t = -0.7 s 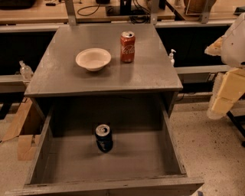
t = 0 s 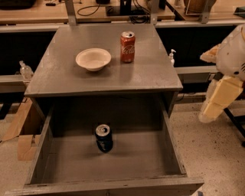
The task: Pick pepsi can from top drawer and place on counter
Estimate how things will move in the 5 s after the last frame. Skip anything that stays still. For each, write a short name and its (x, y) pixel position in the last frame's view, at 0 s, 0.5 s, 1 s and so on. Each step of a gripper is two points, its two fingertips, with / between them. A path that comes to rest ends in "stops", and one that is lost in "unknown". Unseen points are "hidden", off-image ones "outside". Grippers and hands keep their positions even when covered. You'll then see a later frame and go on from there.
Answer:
blue pepsi can: (104, 138) (104, 138) (104, 138) (104, 138) (104, 138) (104, 138) (104, 138) (103, 139) (101, 139) (98, 138) (99, 121)
robot gripper: (204, 120)/(201, 58) (182, 130)/(184, 72) (160, 141)/(168, 87) (144, 147)/(155, 96) (139, 146)/(150, 96) (128, 148)/(137, 101) (117, 149)/(124, 106) (106, 150)/(112, 112) (95, 147)/(100, 120) (87, 143)/(90, 124) (85, 126)/(90, 107)

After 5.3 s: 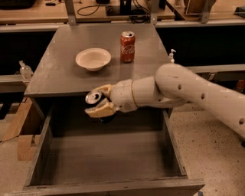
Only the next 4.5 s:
blue pepsi can: (100, 107) (89, 77) (71, 53) (56, 39) (53, 39) (53, 41) (52, 44) (53, 45) stops
robot gripper: (85, 111)/(90, 93) (73, 78)/(80, 61) (55, 51)/(64, 37) (38, 34)/(50, 24) (36, 35)/(49, 25) (36, 36)/(48, 26) (38, 39)/(49, 31) (38, 40)/(49, 32) stops

